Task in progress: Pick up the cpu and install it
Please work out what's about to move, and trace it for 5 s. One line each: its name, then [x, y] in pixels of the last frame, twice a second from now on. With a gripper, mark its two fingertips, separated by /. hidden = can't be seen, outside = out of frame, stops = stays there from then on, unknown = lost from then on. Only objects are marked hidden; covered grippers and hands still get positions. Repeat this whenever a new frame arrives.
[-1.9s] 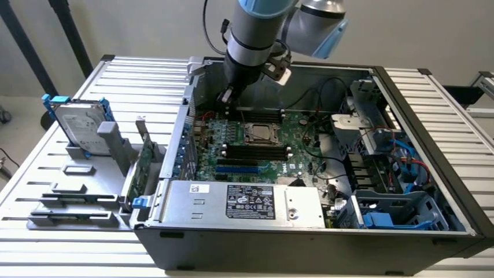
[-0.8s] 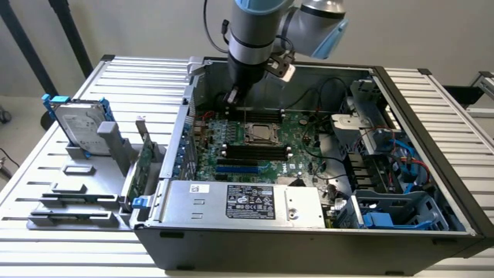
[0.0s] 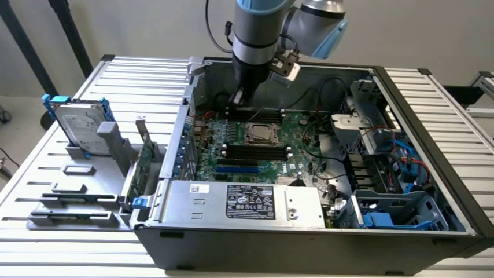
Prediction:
gripper: [246, 107]/[247, 107] [247, 109]/[247, 109] [247, 113]/[247, 113] [247, 115]/[247, 115] [247, 118]/[247, 118] [247, 120]/[247, 120] [247, 121]/[247, 121] [248, 121]/[248, 121] stops

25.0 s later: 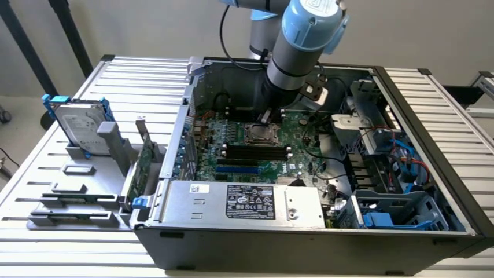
gripper: [267, 123]/[267, 123] [266, 124]/[267, 124] [266, 124]/[266, 124] [262, 125]/[262, 125] [258, 127]/[258, 127] [255, 128]/[255, 128] [254, 129]/[254, 129] stops

